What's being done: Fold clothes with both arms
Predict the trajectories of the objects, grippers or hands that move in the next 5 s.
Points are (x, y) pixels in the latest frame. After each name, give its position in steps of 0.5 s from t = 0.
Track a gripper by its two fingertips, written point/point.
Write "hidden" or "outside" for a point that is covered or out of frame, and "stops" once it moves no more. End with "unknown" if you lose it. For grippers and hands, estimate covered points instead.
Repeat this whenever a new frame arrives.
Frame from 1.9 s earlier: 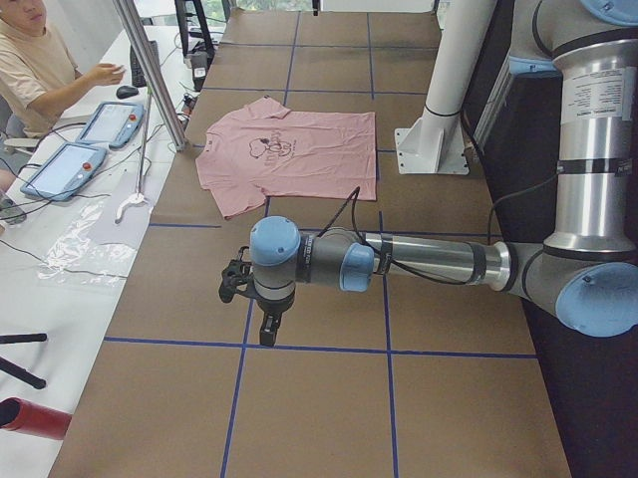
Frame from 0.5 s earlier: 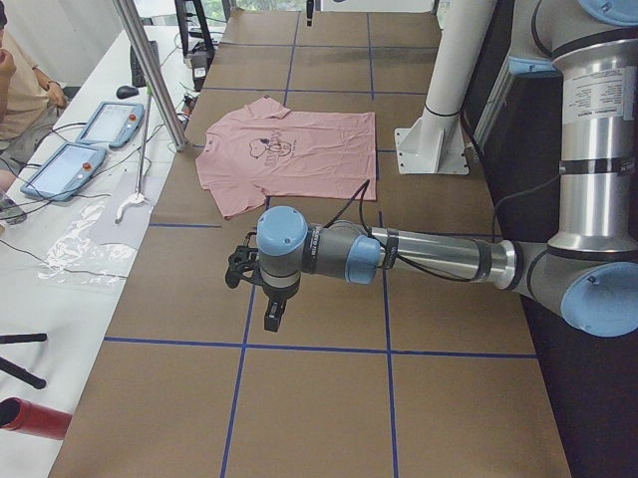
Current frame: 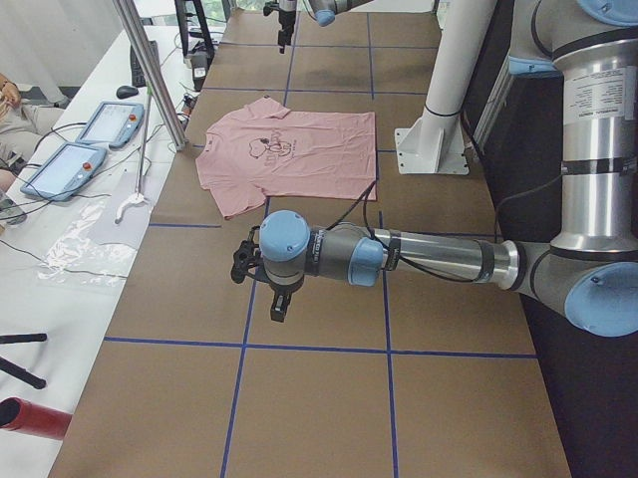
robot's left gripper: (282, 313)/(291, 278) (280, 307)/(291, 273) (279, 304)/(290, 270) (278, 303)/(289, 268) (276, 301)/(288, 267) (276, 301)/(288, 267) (276, 301)/(287, 267) (276, 298)/(287, 264) (267, 288)/(278, 255) (243, 241)/(253, 211) (230, 214)/(238, 191)
robot's right gripper: (284, 56)/(290, 48) (265, 83)/(275, 76) (262, 94)/(271, 88) (262, 99)/(270, 94) (264, 100)/(269, 97) (266, 99)/(266, 99) (260, 105)/(260, 104) (257, 117)/(257, 117) (250, 122)/(257, 117) (250, 107)/(263, 101) (274, 74)/(285, 72)

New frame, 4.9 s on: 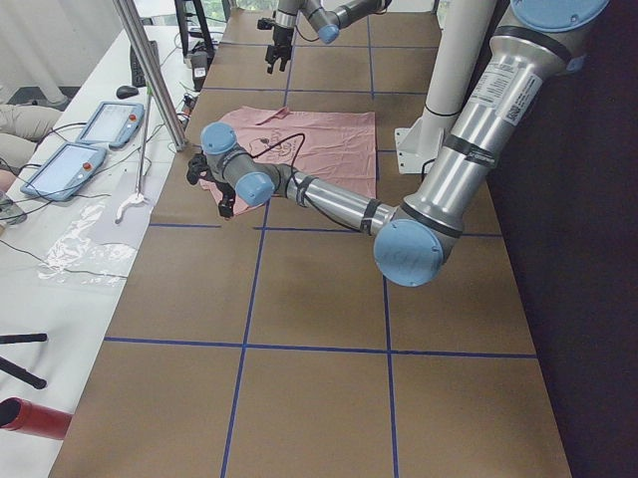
robot's left gripper: (231, 215)/(240, 190) (227, 216)/(233, 197) (219, 218)/(225, 203) (220, 220)/(225, 207) (222, 213)/(223, 212) (227, 190)/(227, 190) (242, 174)/(242, 174) (235, 166)/(235, 166) (230, 170)/(230, 168) (242, 167)/(243, 151) (269, 169)/(271, 148)
robot's right gripper: (270, 77)/(282, 75) (287, 63)/(297, 62) (289, 62)/(299, 61) (288, 63)/(298, 62) (288, 63)/(298, 62) (288, 64)/(298, 63) (288, 66)/(298, 64) (288, 66)/(298, 65) (288, 66)/(298, 65) (293, 73)/(303, 71) (325, 104)/(336, 100)

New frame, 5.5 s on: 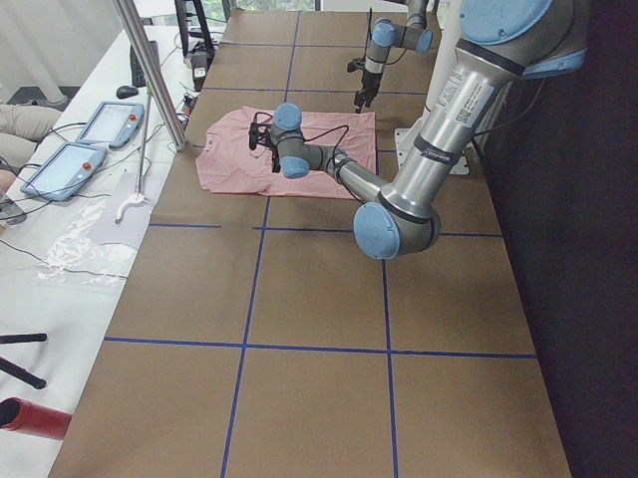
robot's left gripper: (275, 169)/(277, 146) (275, 169)/(277, 146) (275, 169)/(277, 146) (275, 168)/(277, 146) (276, 166)/(276, 143) (314, 163)/(310, 141) (355, 194)/(348, 175) (371, 200)/(364, 183) (374, 203)/(368, 189) (374, 201)/(370, 192) (374, 201)/(372, 194)
robot's right gripper: (357, 114)/(367, 108) (367, 117)/(377, 111) (367, 118)/(376, 112) (368, 118)/(375, 113) (372, 116)/(372, 116) stops

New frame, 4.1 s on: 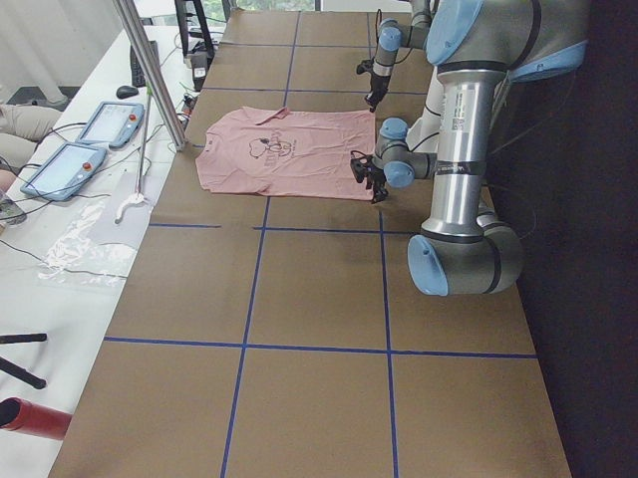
pink T-shirt: (287, 152) (287, 152) (287, 152) (288, 152) (291, 151) (293, 150) (284, 150) (275, 150) (270, 151) (264, 151) (260, 151)
robot's left gripper: (374, 202)/(368, 189) (374, 201)/(370, 192) (375, 201)/(372, 194) (376, 202)/(374, 196) (375, 197)/(375, 197) (384, 182)/(384, 181) (377, 168)/(377, 167) (310, 163)/(310, 162) (264, 176)/(264, 176) (239, 181)/(239, 181) (228, 180)/(228, 179)
robot's right gripper: (373, 113)/(373, 113) (373, 113)/(373, 113) (373, 113)/(373, 113) (373, 113)/(373, 113) (373, 113)/(373, 113) (377, 105)/(377, 105) (368, 89)/(368, 89) (323, 92)/(323, 92) (284, 95)/(284, 95) (261, 100)/(261, 100) (252, 101)/(252, 101)

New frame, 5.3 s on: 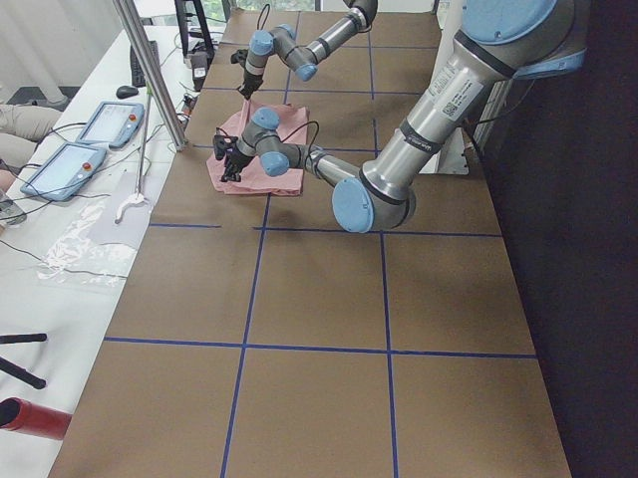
robot's left gripper: (225, 181)/(225, 181) (224, 181)/(224, 180) (226, 184)/(225, 179) (228, 174)/(228, 168) stops
robot's right gripper: (249, 101)/(249, 101) (250, 107)/(250, 107) (251, 110)/(254, 108) (252, 103)/(260, 99) (274, 98)/(284, 94) (290, 108)/(300, 104) (298, 114)/(307, 110) (302, 113)/(309, 109) (305, 114)/(312, 109) (306, 114)/(313, 111) (311, 113)/(311, 113)

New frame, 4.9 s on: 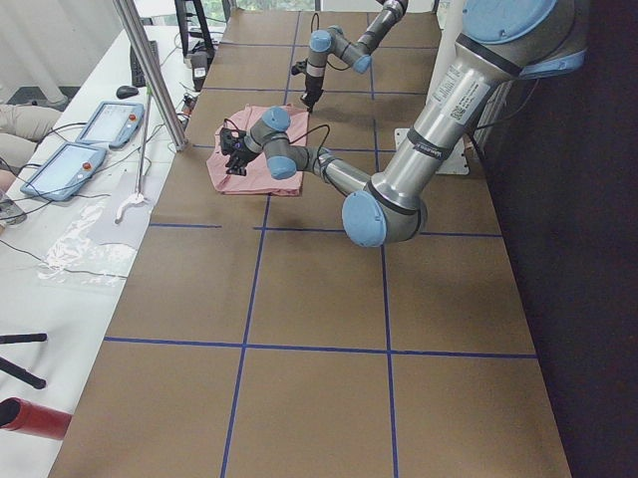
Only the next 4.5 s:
pink T-shirt: (259, 151) (291, 143) (322, 134) (331, 132) stops
robot's left gripper: (229, 174)/(228, 168) (230, 166)/(229, 159) (238, 156)/(237, 150) (259, 154)/(258, 146) (300, 158)/(298, 149) (328, 170)/(324, 160) (330, 175)/(326, 163) (327, 179)/(322, 168) (326, 183)/(322, 174) (326, 182)/(323, 176)
robot's right gripper: (311, 114)/(311, 114) (329, 103)/(330, 102) (384, 97)/(384, 97) (398, 97)/(402, 92) (351, 79)/(364, 72) (324, 64)/(338, 59) stops

